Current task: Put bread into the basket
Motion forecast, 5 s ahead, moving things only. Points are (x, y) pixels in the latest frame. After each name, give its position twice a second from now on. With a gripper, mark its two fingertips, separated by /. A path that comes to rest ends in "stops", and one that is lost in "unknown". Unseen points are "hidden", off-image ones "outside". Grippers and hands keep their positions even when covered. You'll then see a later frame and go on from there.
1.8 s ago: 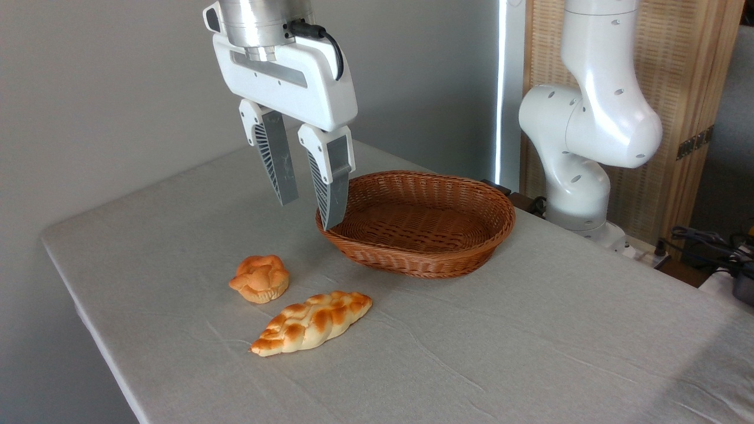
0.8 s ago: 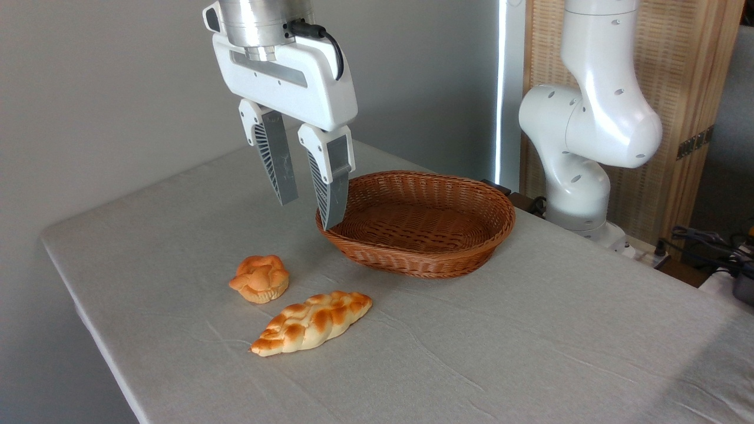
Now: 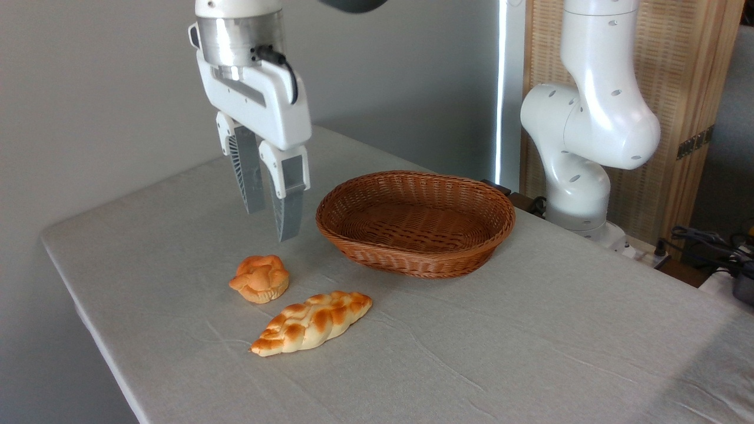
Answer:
orange muffin-shaped bread: (260, 279) (260, 279) (260, 279) (260, 279) (260, 279) (260, 275) (260, 275) (260, 273) (259, 270) (257, 253) (271, 238)
robot gripper: (289, 239)/(256, 213) (273, 246)/(256, 218) (280, 263)/(268, 232) (281, 269)/(268, 237) (270, 279)/(260, 248) (269, 288)/(262, 261) (269, 291)/(263, 266) (268, 287)/(264, 268) (267, 281)/(265, 270) (266, 261)/(264, 250) (280, 244)/(278, 234)

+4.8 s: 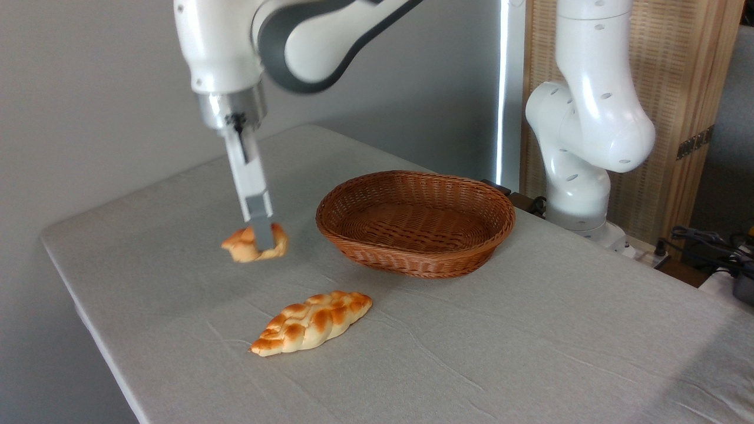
orange muffin-shaped bread: (256, 243) (294, 230) (333, 218) (371, 206) (374, 217) stops
robot gripper: (265, 249)/(263, 238) (303, 237)/(301, 227) (341, 226)/(339, 216) (378, 214)/(377, 205) (376, 219)/(376, 203) (361, 206)/(358, 182) (344, 191)/(324, 161) (343, 198)/(307, 167) (338, 205)/(299, 177) stops

